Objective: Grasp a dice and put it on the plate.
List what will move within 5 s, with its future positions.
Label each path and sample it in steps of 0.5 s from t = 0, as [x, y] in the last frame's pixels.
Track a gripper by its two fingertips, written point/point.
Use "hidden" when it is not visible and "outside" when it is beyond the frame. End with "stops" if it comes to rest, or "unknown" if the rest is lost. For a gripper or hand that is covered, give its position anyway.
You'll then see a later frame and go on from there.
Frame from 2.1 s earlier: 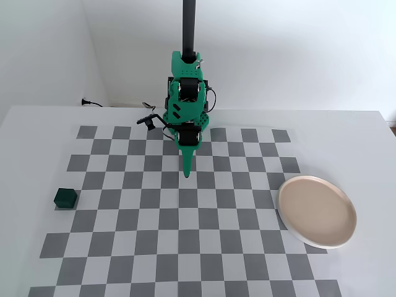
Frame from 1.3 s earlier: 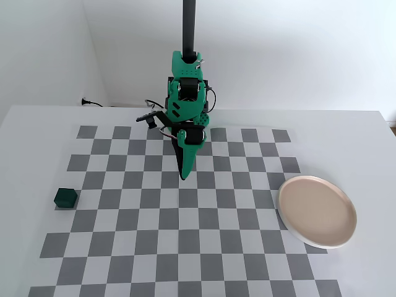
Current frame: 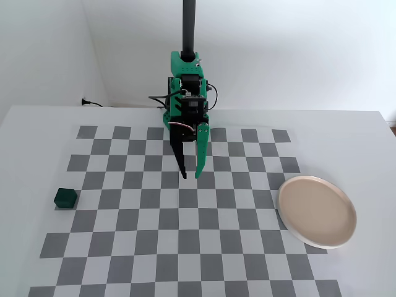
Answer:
gripper: [186, 179]/[194, 179] [183, 186]/[195, 187] [165, 190]/[177, 192] [132, 195]/[144, 199] [98, 196]/[109, 201] [66, 196]/[74, 203] [48, 186]/[53, 194] [44, 178]/[47, 186] [49, 183]/[56, 196] [54, 189]/[63, 206] [51, 192]/[60, 209]

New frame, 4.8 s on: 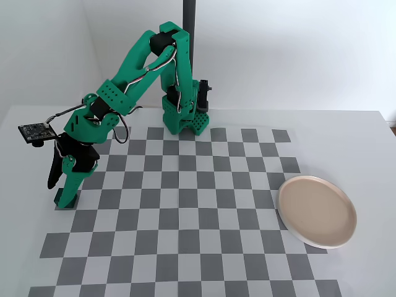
gripper: [49, 191]/[58, 208] [55, 194]/[64, 211] [46, 195]/[54, 213] [54, 197]/[63, 216] [57, 199]/[67, 219] [58, 200]/[68, 219] [55, 201]/[66, 220] [56, 201]/[68, 220] [58, 200]/[71, 218] [69, 197]/[82, 214] [74, 194]/[87, 209]

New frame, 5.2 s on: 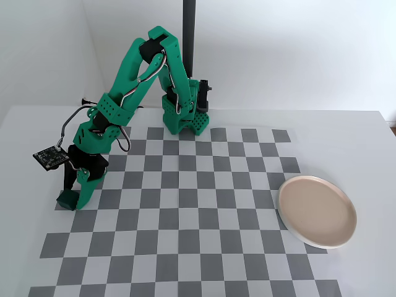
dark green cube: [68, 199] [65, 200] [71, 206] [92, 218] [146, 211] [210, 179] [246, 162] [272, 156] [288, 165] [304, 178] [321, 189]
gripper: [74, 194]/[84, 206] [74, 195]/[81, 203] [77, 205]/[84, 213] [84, 217]/[93, 225] [139, 216]/[153, 220] [207, 182]/[222, 180] [241, 164]/[254, 160] [265, 163]/[275, 156] [276, 174]/[284, 167] [297, 183]/[305, 175] [313, 197]/[320, 189]

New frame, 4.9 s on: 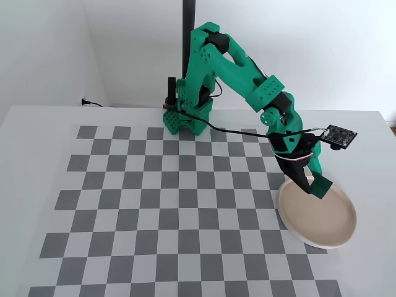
dark green cube: [321, 186] [322, 200] [326, 206] stops
gripper: [311, 193]/[318, 185] [316, 203]/[324, 195] [313, 204]/[324, 193] [302, 187]/[310, 181] [264, 162]/[264, 162] [224, 164]/[224, 164] [209, 170]/[209, 170] [200, 171]/[200, 171] [192, 171]/[192, 171] [177, 177]/[177, 177] [181, 178]/[181, 178]

